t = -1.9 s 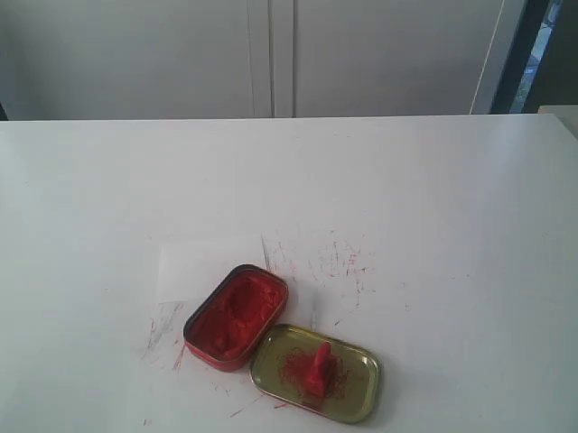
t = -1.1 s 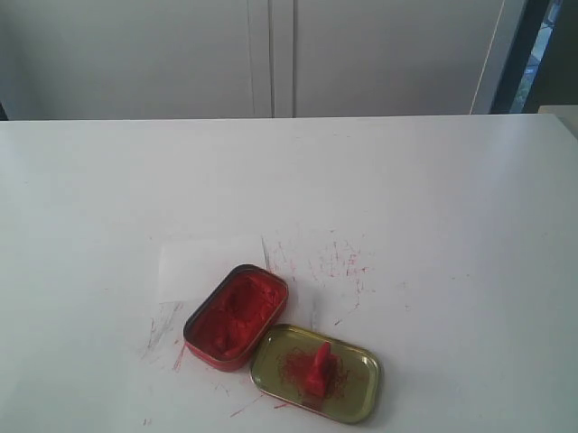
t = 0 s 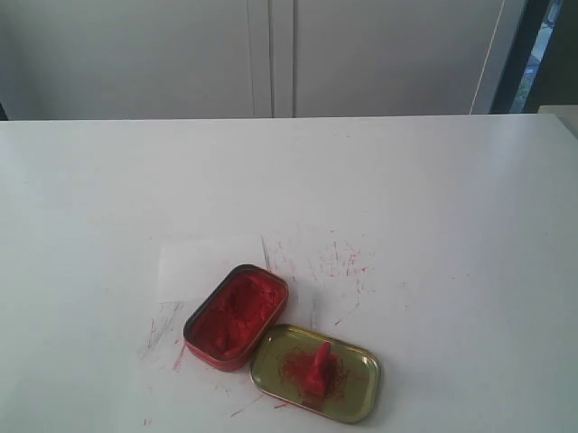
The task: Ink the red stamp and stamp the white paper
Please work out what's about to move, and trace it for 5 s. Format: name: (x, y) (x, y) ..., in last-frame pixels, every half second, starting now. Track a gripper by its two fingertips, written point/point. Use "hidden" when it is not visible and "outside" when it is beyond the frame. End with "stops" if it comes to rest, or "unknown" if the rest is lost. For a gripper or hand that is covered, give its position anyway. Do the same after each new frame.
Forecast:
robot's right gripper: outside outside outside outside outside outside (567, 285)/(567, 285) (503, 325)/(503, 325) (431, 334)/(431, 334) (365, 338)/(365, 338) (365, 340)/(365, 340)

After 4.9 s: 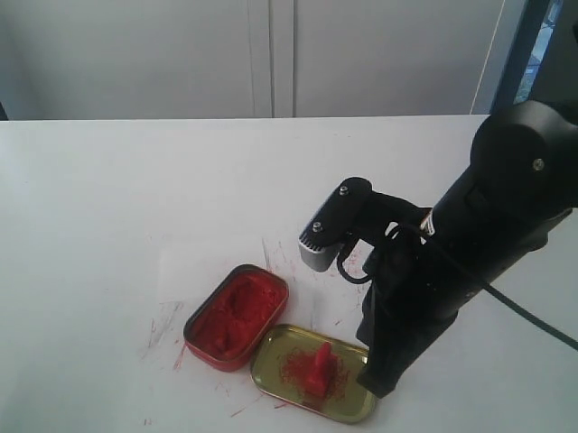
robot's right gripper: (365, 341)/(366, 341) (363, 337)/(363, 336) (354, 332)/(354, 332) (341, 352)/(341, 352) (307, 346)/(307, 345) (319, 348)/(301, 324) (325, 351)/(300, 320) (349, 391)/(322, 359) (340, 386)/(316, 355) (335, 381)/(314, 353) (328, 371)/(320, 360)

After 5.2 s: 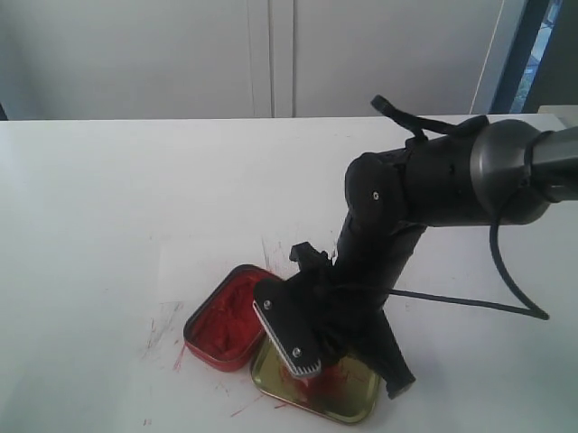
red stamp: (312, 361) (291, 305) (273, 274) (245, 287) (244, 295) (244, 299) (245, 299) (245, 299) (245, 299) (246, 293) (247, 287)
robot's right gripper: (326, 363)/(318, 351) (303, 319)/(305, 307) (266, 270)/(273, 262) (249, 290)/(257, 282) (251, 297)/(259, 289) (250, 297)/(257, 290) (255, 299)/(262, 292) (258, 308)/(265, 300) (260, 312)/(267, 304) (258, 301)/(265, 293) (255, 284)/(262, 277)

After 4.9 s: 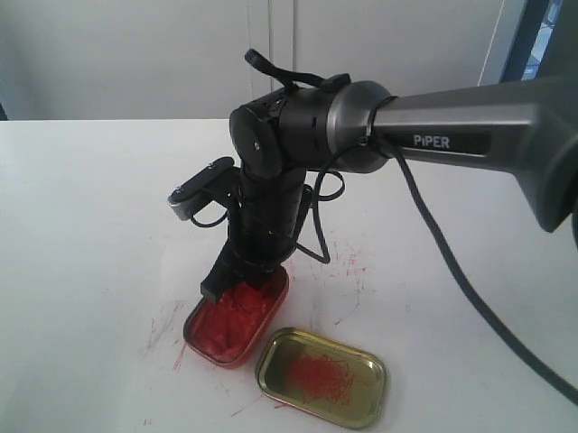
red stamp: (247, 288) (246, 286) (246, 285) (243, 264) (221, 217) (214, 224) (211, 238) (212, 246) (212, 248) (212, 253) (212, 253)
robot's right gripper: (255, 284)/(262, 277) (255, 284)/(262, 276) (254, 282)/(261, 275) (245, 267)/(252, 261) (217, 216)/(225, 210) (214, 232)/(222, 227) (212, 243)/(219, 237) (212, 252)/(219, 246) (213, 256)/(220, 250) (211, 265)/(218, 260) (212, 273)/(219, 268)

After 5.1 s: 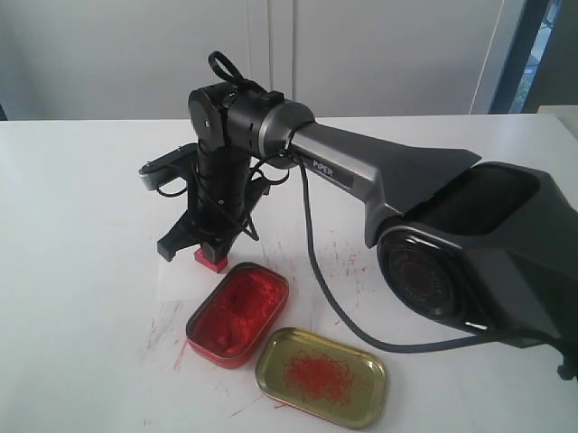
red stamp: (212, 253) (212, 253) (212, 253) (213, 256) (207, 235) (202, 218) (196, 213) (189, 204) (154, 217) (219, 213) (283, 207)
robot's right gripper: (212, 274)/(219, 269) (212, 274)/(219, 269) (210, 266)/(217, 261) (211, 262)/(219, 257) (206, 242)/(213, 237) (201, 225)/(209, 220) (195, 220)/(203, 216) (187, 211)/(196, 206) (152, 222)/(162, 219) (236, 211)/(243, 212) (278, 211)/(284, 214)

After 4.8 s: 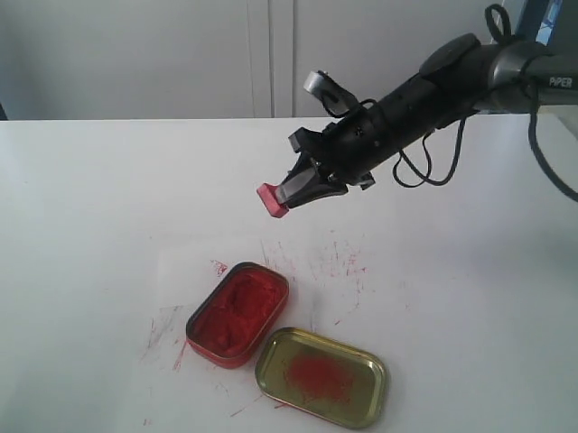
red stamp: (279, 197) (289, 222) (297, 229) stops
robot's right gripper: (276, 200)/(281, 203) (281, 224)/(287, 227) (277, 209)/(309, 237) (370, 225)/(381, 226) (389, 236)/(389, 236) (476, 270)/(476, 270) (562, 243)/(563, 243) outside outside outside outside

